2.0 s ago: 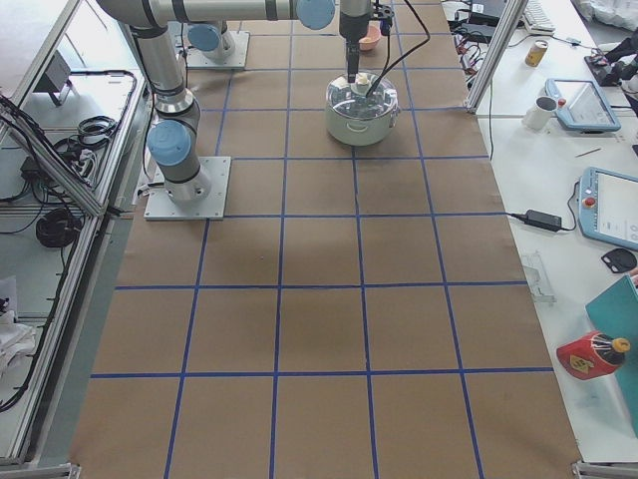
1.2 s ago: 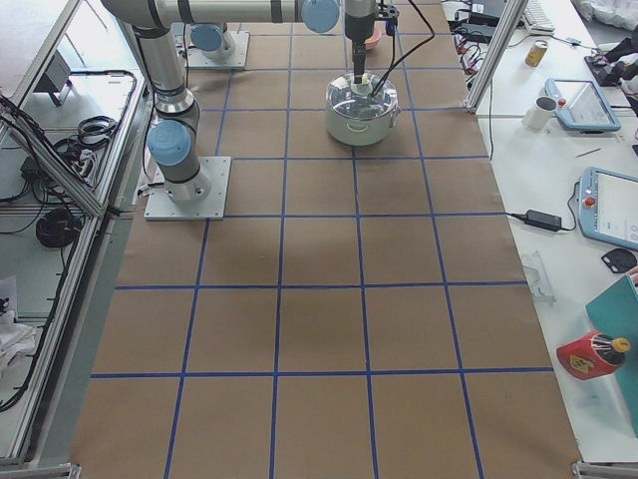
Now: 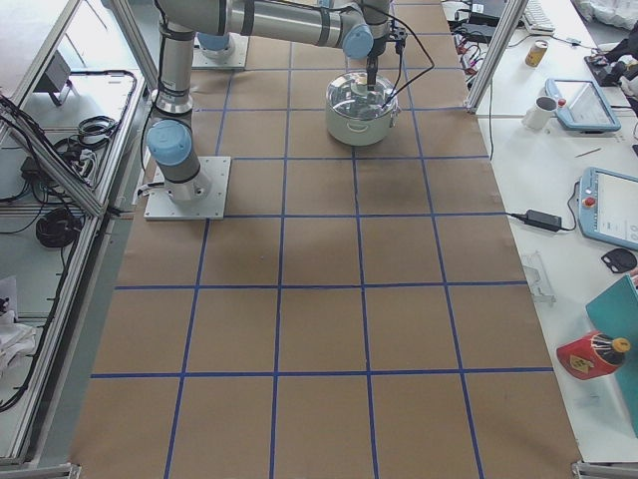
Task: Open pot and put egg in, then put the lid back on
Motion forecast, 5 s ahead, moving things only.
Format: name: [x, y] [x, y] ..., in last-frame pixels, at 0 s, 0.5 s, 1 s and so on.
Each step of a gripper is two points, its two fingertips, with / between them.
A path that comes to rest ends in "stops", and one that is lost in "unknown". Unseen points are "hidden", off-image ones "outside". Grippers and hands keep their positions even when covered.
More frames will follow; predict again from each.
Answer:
glass pot lid: [362, 95] [361, 94] [361, 93] [360, 92] [364, 108] [369, 124] [370, 143] [370, 164] [369, 167] stops
robot's left gripper: [369, 20]/[368, 31] [367, 27]/[366, 39] [365, 29]/[364, 41] [362, 35]/[360, 46] [360, 38]/[359, 49] [361, 40]/[360, 49] [363, 41]/[362, 46] [367, 28]/[366, 34] [364, 16]/[364, 22] [369, 24]/[369, 30] [370, 37]/[371, 43]
robot's right gripper: [372, 73]/[371, 91] [368, 77]/[366, 94] [366, 83]/[366, 93] [366, 79]/[365, 88] [371, 77]/[371, 88] [376, 101]/[376, 112] [377, 130]/[378, 143] [375, 148]/[377, 161] [375, 152]/[376, 166] stops

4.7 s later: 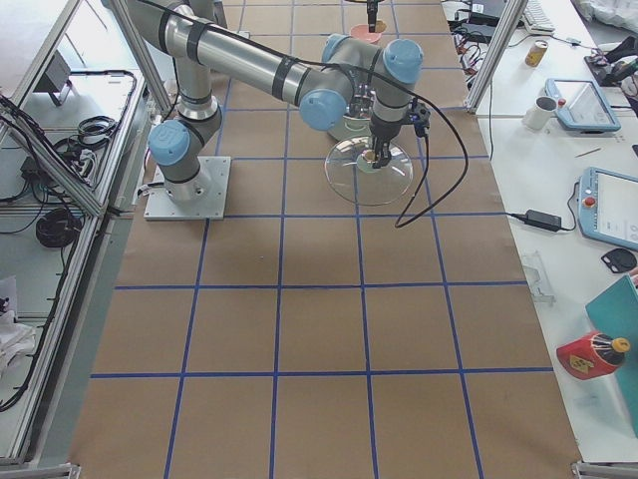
glass pot lid: [369, 171] [369, 172] [369, 173] [369, 173] [368, 174] [368, 175] [368, 176] [369, 177] [370, 171] [372, 149] [370, 124]
brown egg: [380, 26] hidden hidden hidden hidden [367, 100] [366, 102] hidden hidden hidden hidden
robot's left gripper: [371, 28]/[372, 34] [369, 48]/[369, 54] [367, 68]/[367, 74] [363, 82]/[363, 89] [360, 93]/[359, 100] [360, 100]/[359, 107] [359, 102]/[359, 108] [357, 99]/[357, 111] [358, 85]/[357, 99] [364, 51]/[362, 64] [379, 10]/[381, 22]
robot's right gripper: [375, 154]/[376, 168] [374, 156]/[376, 169] [374, 157]/[376, 170] [374, 157]/[376, 171] [374, 158]/[376, 172] [374, 160]/[375, 173] [374, 160]/[375, 174] [374, 162]/[376, 175] [377, 162]/[378, 175] [378, 149]/[380, 162] [374, 104]/[377, 114]

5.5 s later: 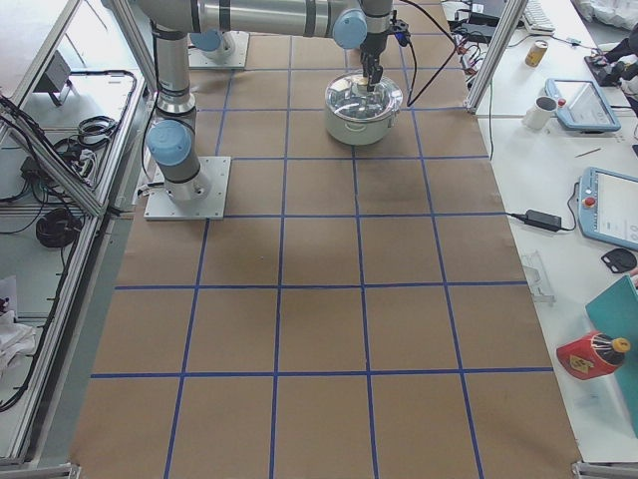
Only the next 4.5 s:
robot's left gripper: outside/[379, 2] outside outside stops
robot's right gripper: [365, 82]/[369, 91] [360, 76]/[364, 85] [362, 76]/[366, 85] [362, 79]/[366, 88] [363, 81]/[367, 90] [363, 82]/[367, 91] [363, 82]/[368, 91] [364, 70]/[372, 87] [377, 81]/[380, 100] [378, 92]/[377, 112]

